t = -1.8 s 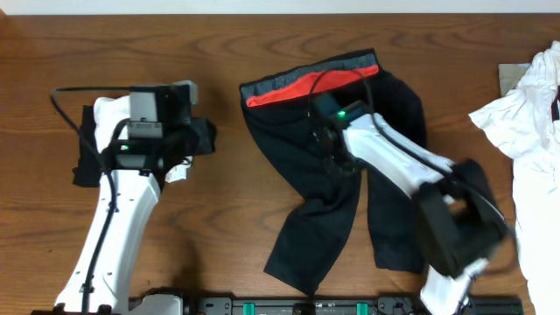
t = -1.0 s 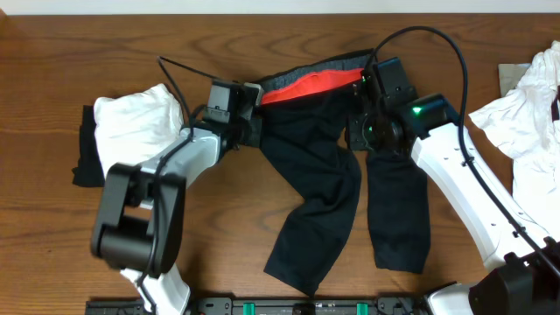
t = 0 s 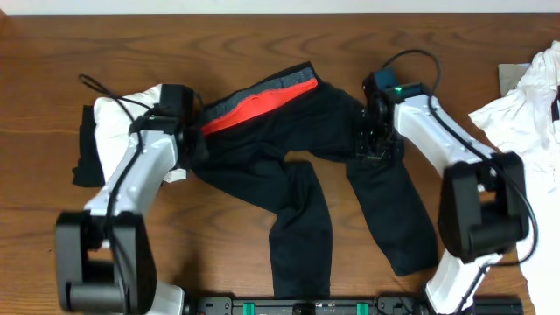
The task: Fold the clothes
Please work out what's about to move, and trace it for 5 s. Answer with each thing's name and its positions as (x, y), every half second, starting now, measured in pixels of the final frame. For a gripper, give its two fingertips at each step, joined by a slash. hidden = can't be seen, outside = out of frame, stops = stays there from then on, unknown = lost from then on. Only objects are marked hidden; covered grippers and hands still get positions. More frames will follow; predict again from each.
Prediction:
black leggings with red waistband: (308, 161) (306, 157) (308, 157) (308, 157) (305, 156) (296, 154) (289, 150) (297, 142) (303, 138) (306, 137) (308, 136)
robot's left gripper: (186, 155)/(187, 154) (191, 140)/(192, 140) (236, 106)/(244, 107) (258, 100)/(270, 104) (266, 114)/(270, 115) (214, 95)/(214, 95) (203, 96)/(204, 96) (186, 84)/(206, 84) (175, 85)/(200, 85) (178, 93)/(204, 93) (178, 93)/(204, 93)
robot's right gripper: (361, 162)/(372, 163) (381, 125)/(388, 126) (377, 123)/(399, 126) (386, 128)/(409, 132) (370, 129)/(390, 130) (366, 134)/(385, 136) (376, 160)/(380, 161) (400, 127)/(400, 127) (402, 111)/(417, 116) (321, 171)/(336, 167) (318, 210)/(318, 210)

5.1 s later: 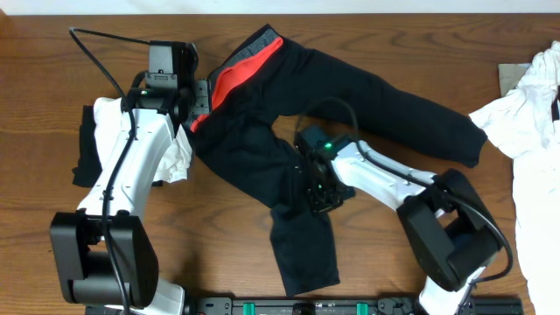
black leggings with red waistband: (308, 136) (316, 133) (324, 129) (327, 128) stops
robot's left gripper: (178, 93)/(204, 93) (178, 93)/(204, 93) (178, 94)/(204, 95) (178, 95)/(204, 95) (178, 95)/(204, 95) (180, 99)/(206, 100) (184, 92)/(211, 94) (172, 130)/(202, 132) (175, 133)/(204, 135) (176, 133)/(205, 135) (167, 133)/(214, 136)
robot's right gripper: (325, 210)/(325, 210) (381, 182)/(387, 180) (362, 179)/(375, 177) (373, 222)/(386, 224) (418, 203)/(432, 207) (410, 165)/(427, 169) (393, 143)/(418, 145) (391, 138)/(434, 138) stops

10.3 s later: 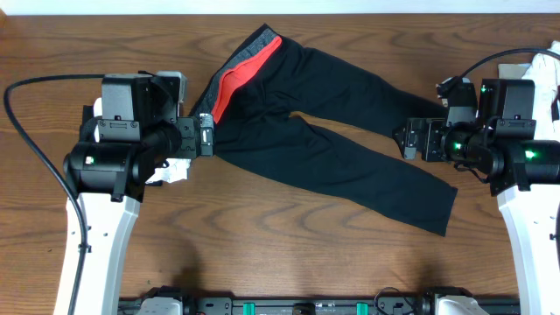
black leggings with red waistband: (329, 124) (329, 124) (329, 124) (345, 129) (355, 136) (355, 136) (355, 136) (351, 138) (342, 140) stops
robot's left gripper: (167, 126)/(215, 128) (193, 151)/(225, 152) (193, 152)/(225, 152) (193, 152)/(226, 152) (196, 152)/(228, 153) (218, 153)/(245, 160) (218, 146)/(241, 156) (223, 155)/(224, 155) (189, 158)/(203, 159) (192, 159)/(197, 159) (202, 157)/(204, 157)
robot's right gripper: (394, 132)/(437, 131) (415, 178)/(415, 178) (419, 197)/(419, 197) (458, 205)/(458, 205) (469, 189)/(471, 190) (434, 169)/(441, 173) (408, 183)/(418, 187) (408, 183)/(418, 188) (409, 197)/(413, 198) (410, 210)/(413, 212) (420, 212)/(429, 217)

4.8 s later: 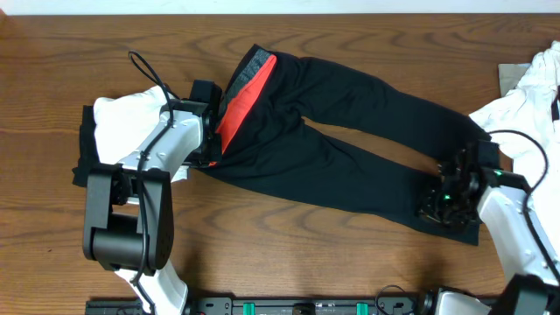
black leggings with red waistband: (339, 141) (338, 141) (338, 141) (338, 141) (351, 148) (359, 152) stops
robot's left gripper: (196, 159)/(197, 159) (209, 148)/(210, 148) (185, 158)/(214, 161) (173, 139)/(211, 140) (175, 138)/(213, 139) (228, 135)/(250, 141) (264, 138)/(278, 147) (259, 137)/(273, 146) (249, 132)/(262, 140) (247, 132)/(260, 140) (226, 125)/(239, 133)
robot's right gripper: (417, 213)/(423, 216) (417, 206)/(419, 207) (405, 199)/(406, 200) (394, 201)/(395, 202) (442, 219)/(442, 219) (430, 173)/(441, 181) (425, 176)/(437, 184) (426, 180)/(435, 185) (407, 185)/(407, 185) (392, 204)/(392, 204) (401, 207)/(401, 207)

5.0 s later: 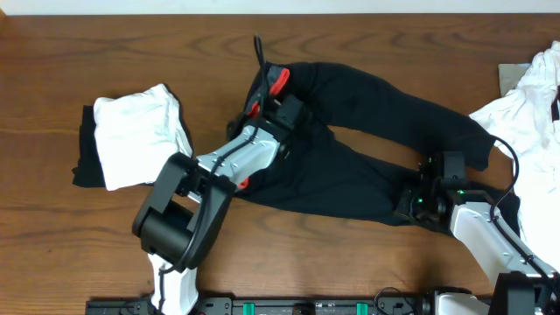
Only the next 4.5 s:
black leggings with red waistband: (361, 152) (352, 149) (350, 149) (349, 149) (335, 156) (326, 160) (326, 160) (326, 160) (326, 160) (320, 159)
robot's left gripper: (226, 125)/(239, 133) (194, 114)/(214, 122) (195, 145)/(226, 151) (207, 185)/(239, 189) (195, 196)/(196, 196) (181, 200)/(186, 199) stops
robot's right gripper: (401, 207)/(401, 207) (404, 208)/(404, 208) (408, 174)/(434, 185) (421, 176)/(449, 190) (422, 178)/(451, 192) (426, 206)/(458, 225) (437, 214)/(466, 245) (440, 235)/(458, 261) (445, 241)/(454, 254) (455, 243)/(455, 243)

